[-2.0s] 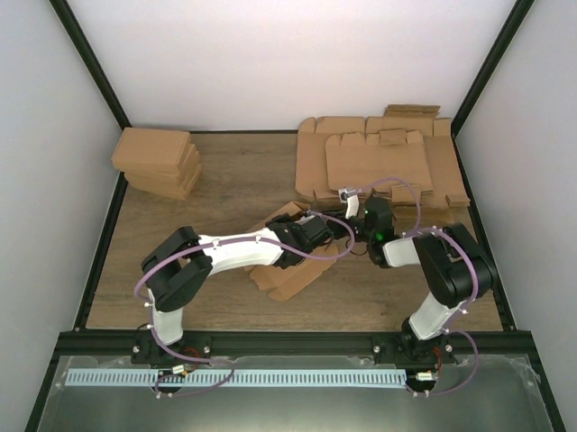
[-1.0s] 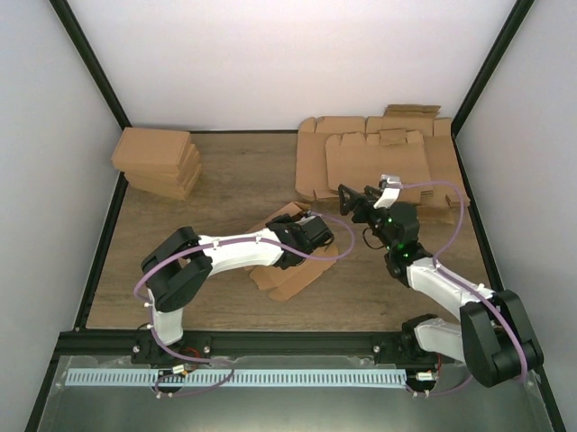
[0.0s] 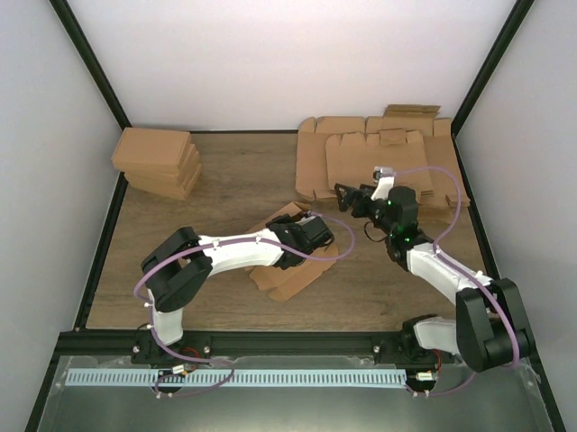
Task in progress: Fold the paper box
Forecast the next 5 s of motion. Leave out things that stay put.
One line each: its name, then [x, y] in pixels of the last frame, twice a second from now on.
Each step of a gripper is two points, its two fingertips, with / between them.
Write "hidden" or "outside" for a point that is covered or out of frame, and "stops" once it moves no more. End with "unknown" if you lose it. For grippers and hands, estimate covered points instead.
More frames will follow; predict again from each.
brown cardboard box blank: [290, 251] [290, 251] [290, 251] [290, 252] [290, 253] [289, 254] [288, 255] [287, 257] [284, 260] [281, 263] [280, 264]
robot's left gripper: [278, 221]/[278, 222] [278, 222]/[278, 222] [278, 222]/[279, 222] [279, 222]/[279, 223] [279, 223]/[279, 223] [278, 224]/[279, 224] [278, 224]/[279, 225] [284, 228]/[287, 234] [285, 231]/[288, 237] [287, 201]/[306, 219] [259, 201]/[279, 209]
robot's right gripper: [336, 186]/[361, 186] [323, 213]/[339, 209] [315, 217]/[326, 212] [304, 220]/[314, 213] [300, 223]/[307, 215] [297, 225]/[303, 218] [297, 225]/[302, 220] [296, 226]/[301, 221] [297, 225]/[299, 222] stops

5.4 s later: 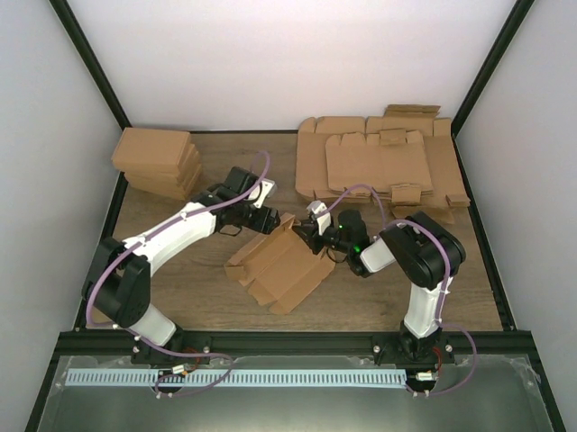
robot's left gripper: [260, 215]/[279, 222] [261, 218]/[278, 224] [261, 219]/[278, 226] [261, 219]/[278, 225] [257, 218]/[276, 225] [253, 217]/[273, 227] [254, 216]/[274, 226] [248, 209]/[269, 215] [254, 211]/[272, 216] [257, 215]/[274, 219] [263, 213]/[281, 224]
robot's right gripper: [292, 228]/[296, 224] [290, 232]/[298, 222] [286, 235]/[301, 217] [282, 240]/[301, 222] [286, 236]/[301, 222] [285, 235]/[305, 218] [292, 230]/[313, 214] [296, 223]/[310, 212] [290, 224]/[302, 215] stops

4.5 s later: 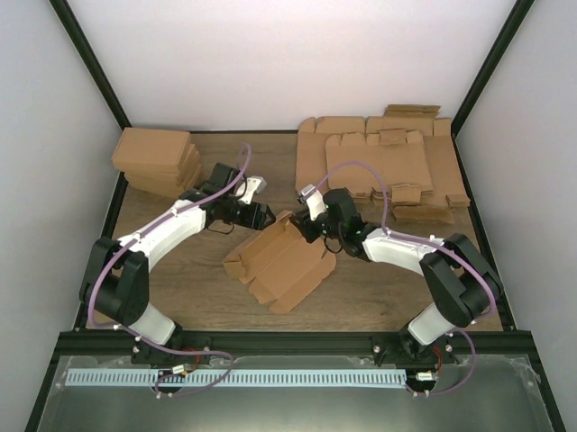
brown cardboard box blank: [280, 262] [280, 262] [280, 262] [276, 260] [281, 265] [286, 266] [286, 267] [286, 268] [290, 271] stops
robot's left gripper: [257, 215]/[274, 219] [263, 214]/[281, 224] [260, 220]/[265, 224] [260, 220]/[264, 223] [265, 227]/[267, 228] [266, 228]/[267, 230] [268, 230]/[269, 232] [268, 232]/[269, 233] [270, 233]/[271, 235] [273, 237]/[274, 240] [273, 238]/[274, 240]
robot's right gripper: [291, 219]/[296, 215] [291, 220]/[300, 212] [292, 215]/[302, 210] [296, 221]/[308, 214] [300, 218]/[311, 211] [294, 213]/[304, 207] [300, 220]/[307, 217] [298, 223]/[307, 219] [302, 229]/[310, 226] [304, 227]/[311, 224] [312, 226]/[321, 223]

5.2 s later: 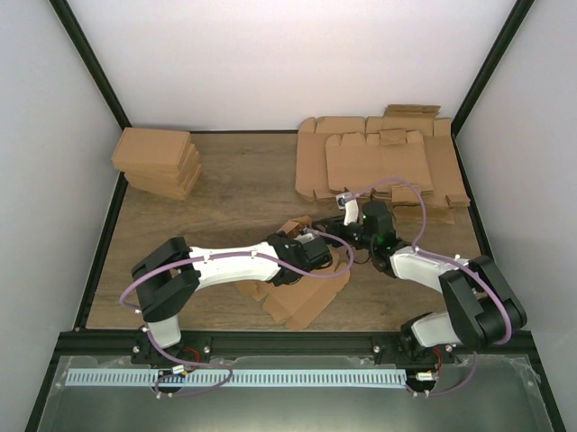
brown cardboard box blank: [294, 273] [295, 274] [296, 275] [296, 275] [294, 274] [291, 272] [283, 265] [282, 262] [281, 260] [284, 261] [289, 264]
robot's left gripper: [273, 238]/[274, 240] [276, 239]/[277, 242] [276, 238]/[277, 241] [276, 236]/[277, 238] [277, 234]/[278, 236] [277, 234]/[278, 236] [275, 231]/[276, 234] [273, 231]/[274, 234] [273, 230]/[273, 233] [275, 233]/[281, 246] [287, 241]/[297, 257]
robot's right gripper: [313, 224]/[321, 221] [307, 220]/[314, 218] [308, 226]/[315, 224] [327, 227]/[336, 226] [327, 275]/[339, 281] [332, 289]/[346, 297] [317, 272]/[326, 279] [320, 259]/[332, 265] [322, 220]/[333, 224] [319, 223]/[329, 228] [315, 240]/[326, 243]

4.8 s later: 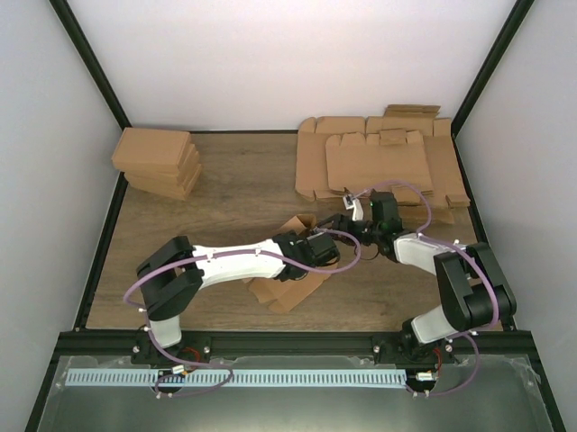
brown cardboard box blank: [289, 264] [288, 265] [284, 265] [278, 260] [275, 254] [276, 252] [279, 253] [284, 252] [292, 255] stops
robot's left gripper: [284, 237]/[293, 253] [293, 241]/[304, 257] [292, 239]/[305, 253] [286, 230]/[297, 238] [245, 202]/[265, 207] [232, 208]/[252, 214] [243, 219]/[250, 220] [271, 218]/[271, 219] [272, 228]/[272, 228] [269, 227]/[269, 227] [274, 227]/[274, 227]
robot's right gripper: [315, 227]/[326, 231] [313, 256]/[323, 260] [311, 254]/[321, 257] [309, 234]/[320, 236] [309, 223]/[320, 224] [303, 245]/[315, 244] [305, 267]/[316, 267] [304, 267]/[313, 268] [307, 253]/[316, 253] [319, 214]/[332, 215] [315, 198]/[327, 202]

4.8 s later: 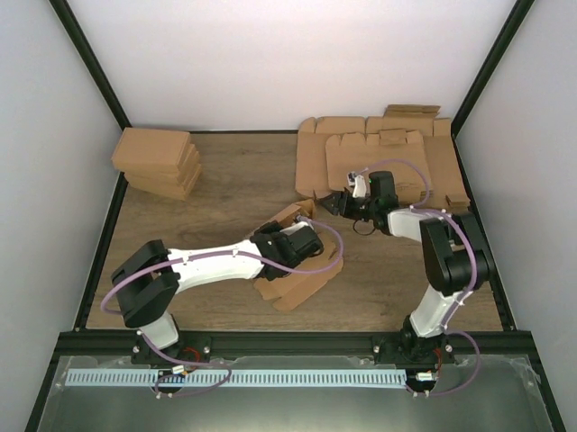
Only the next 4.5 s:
robot's left gripper: [271, 225]/[271, 226] [273, 233]/[274, 234] [272, 233]/[273, 234] [274, 234]/[274, 234] [277, 237]/[277, 237] [278, 239]/[278, 240] stops
robot's right gripper: [320, 201]/[332, 205] [312, 204]/[320, 207] [310, 212]/[319, 215] [305, 207]/[311, 210] [311, 227]/[315, 229] [307, 232]/[312, 234] [311, 234]/[317, 235] [326, 221]/[334, 220] [321, 225]/[326, 224] [309, 234]/[314, 229]

